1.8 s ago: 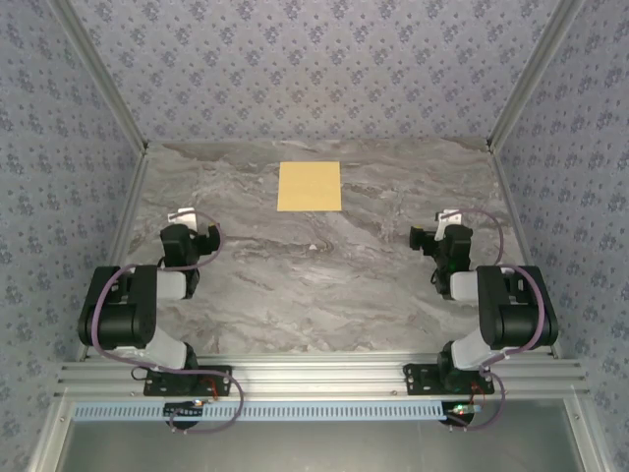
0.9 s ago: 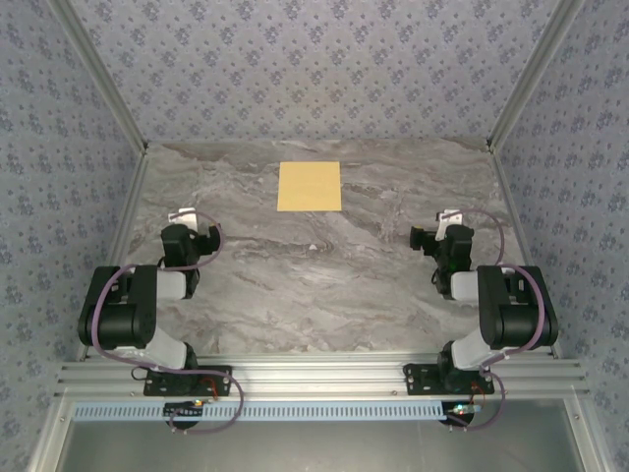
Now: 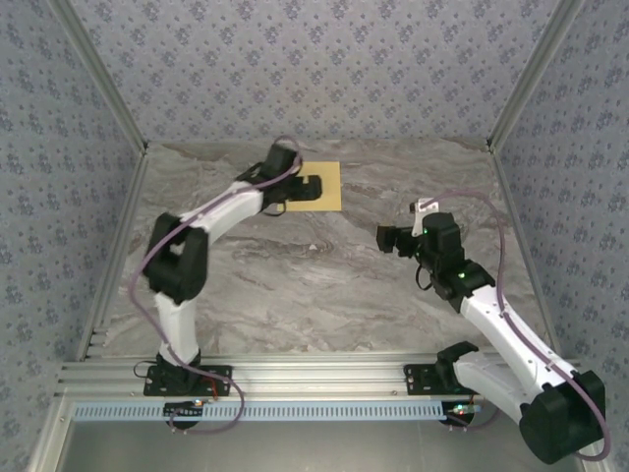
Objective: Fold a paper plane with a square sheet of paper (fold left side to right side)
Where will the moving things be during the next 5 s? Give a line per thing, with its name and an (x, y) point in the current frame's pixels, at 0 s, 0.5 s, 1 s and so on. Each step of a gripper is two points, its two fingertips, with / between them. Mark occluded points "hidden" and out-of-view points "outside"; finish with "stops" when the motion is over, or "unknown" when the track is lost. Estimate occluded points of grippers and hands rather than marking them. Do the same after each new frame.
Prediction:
yellow square paper sheet: (310, 186) (310, 186) (310, 212) (312, 242) (316, 264) (316, 263) (317, 262) (316, 260) (315, 256) (319, 235) (319, 232)
robot's left gripper: (283, 189)/(313, 187) (293, 190)/(322, 190) (294, 202)/(324, 204) (292, 252)/(324, 255) (290, 269)/(324, 271) (289, 277)/(317, 270) (289, 280)/(316, 272) (292, 278)/(316, 270) (256, 261)/(276, 246) (253, 236)/(265, 228) (275, 212)/(280, 216)
robot's right gripper: (383, 227)/(419, 225) (379, 244)/(415, 241) (382, 251)/(418, 248) (385, 251)/(422, 251) (372, 259)/(407, 257) (326, 234)/(357, 231) (318, 247)/(349, 243) (317, 253)/(337, 249) (321, 252)/(327, 252) (330, 223)/(333, 223) (327, 225)/(327, 224)

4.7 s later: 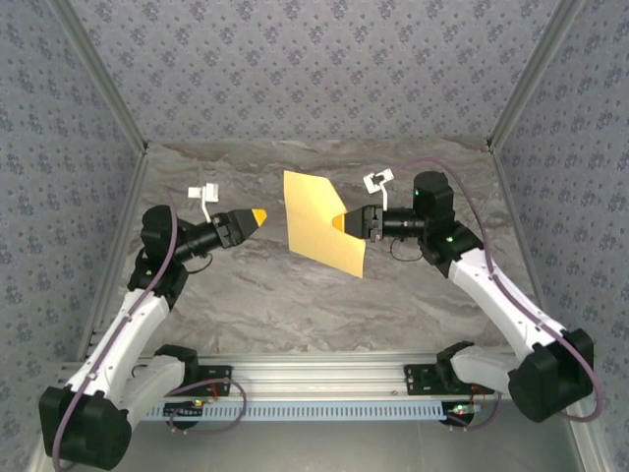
yellow square paper sheet: (321, 222) (317, 239) (312, 256) (306, 270) (306, 275) (314, 274) (318, 274) stops
robot's left gripper: (255, 216)/(265, 213) (285, 214)/(288, 219) (289, 234)/(289, 234) (283, 272)/(283, 272) (285, 266)/(296, 260) (309, 262)/(321, 255) (312, 263)/(320, 259) (312, 265)/(320, 261) (297, 268)/(313, 262) (305, 274)/(317, 270) (304, 275)/(318, 270)
robot's right gripper: (332, 223)/(334, 223) (327, 223)/(327, 222) (356, 218)/(373, 219) (342, 267)/(351, 268) (329, 278)/(337, 280) (330, 275)/(339, 278) (328, 244)/(338, 251) (322, 255)/(323, 256) (332, 266)/(332, 266) (334, 258)/(343, 261) (360, 255)/(376, 259)

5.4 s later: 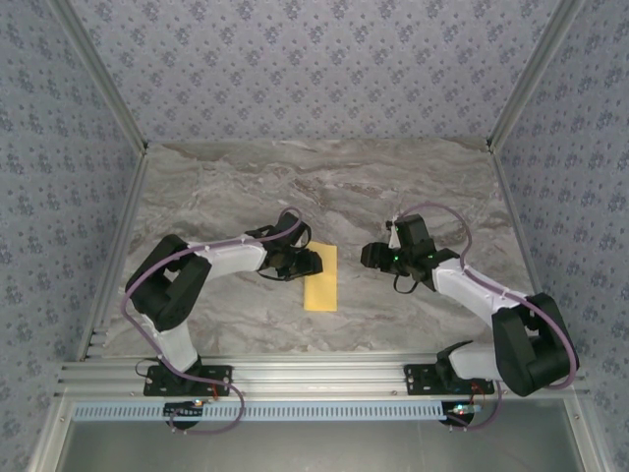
robot's left gripper: (304, 275)/(318, 271) (304, 275)/(318, 271) (304, 275)/(318, 271) (304, 275)/(318, 272) (304, 275)/(318, 272) (304, 275)/(318, 272) (304, 275)/(318, 272) (300, 273)/(318, 269) (317, 267)/(323, 266) (312, 283)/(318, 281) (297, 284)/(302, 282)
robot's right gripper: (363, 256)/(379, 260) (364, 257)/(380, 261) (363, 257)/(380, 261) (361, 258)/(377, 262) (347, 266)/(358, 268) (336, 269)/(338, 270) (330, 272)/(331, 272) stops

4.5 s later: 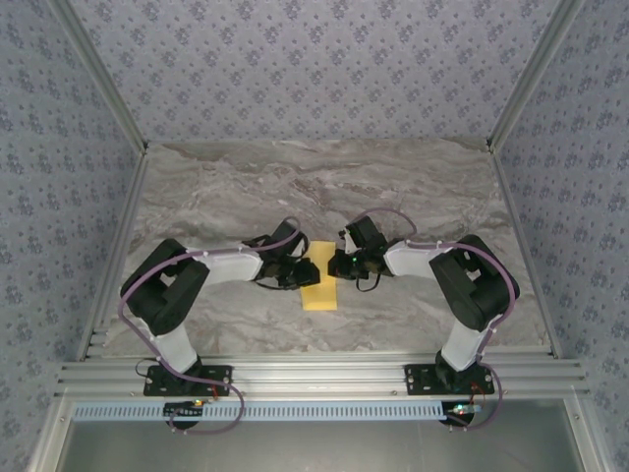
robot's left gripper: (312, 283)/(317, 282) (296, 284)/(301, 282) (311, 269)/(316, 267) (313, 277)/(317, 276) (313, 277)/(317, 276) (313, 278)/(317, 277) (314, 297)/(317, 297) (306, 318)/(310, 318) (306, 281)/(310, 280) (317, 290)/(320, 289) (318, 290)/(321, 289)
robot's right gripper: (330, 273)/(331, 273) (330, 273)/(332, 273) (330, 273)/(331, 273) (330, 273)/(331, 273) (324, 251)/(325, 251) (319, 257)/(320, 257) (320, 258)/(321, 259) (320, 259)/(321, 259) (320, 259)/(321, 260) (319, 259)/(321, 259) (325, 235)/(332, 235)

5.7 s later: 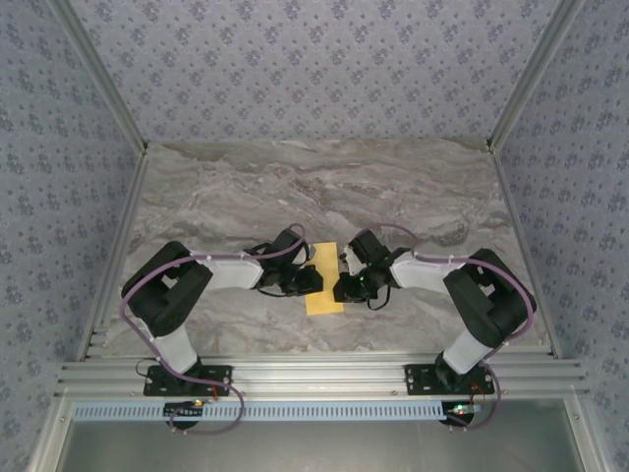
robot's left gripper: (318, 290)/(321, 289) (316, 278)/(320, 277) (314, 275)/(318, 274) (307, 256)/(310, 255) (307, 244)/(311, 243) (302, 232)/(307, 231) (310, 239)/(316, 237) (313, 252)/(318, 250) (313, 252)/(318, 250) (312, 252)/(318, 250) (296, 249)/(312, 248)
robot's right gripper: (335, 300)/(338, 300) (337, 300)/(339, 300) (339, 299)/(341, 299) (339, 297)/(341, 297) (337, 293)/(340, 293) (335, 293)/(341, 293) (338, 271)/(358, 270) (339, 279)/(359, 282) (333, 284)/(349, 290) (328, 280)/(342, 286) (326, 258)/(337, 265)

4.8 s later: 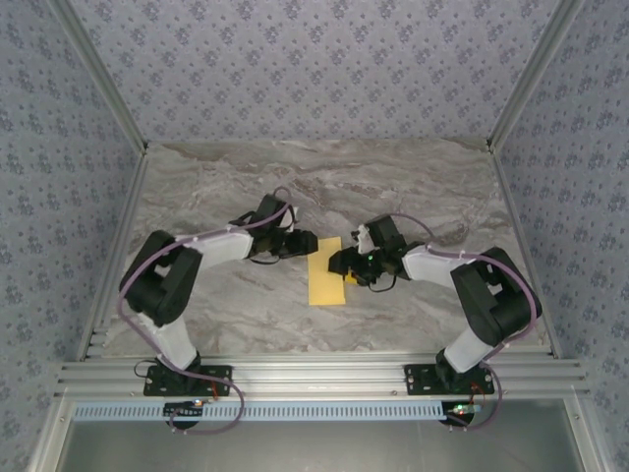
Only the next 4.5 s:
robot's left gripper: (304, 250)/(316, 248) (308, 272)/(327, 279) (323, 285)/(346, 299) (329, 284)/(349, 300) (332, 290)/(336, 293) (331, 291)/(331, 291) (325, 284)/(325, 284) (319, 280)/(319, 280) (315, 279)/(315, 279) (315, 276)/(315, 276)
robot's right gripper: (327, 270)/(340, 277) (321, 246)/(332, 254) (321, 246)/(332, 254) (321, 247)/(333, 254) (322, 248)/(334, 256) (324, 245)/(337, 253) (343, 244)/(354, 249) (340, 291)/(342, 292) (342, 299)/(344, 299) (342, 299)/(344, 299)

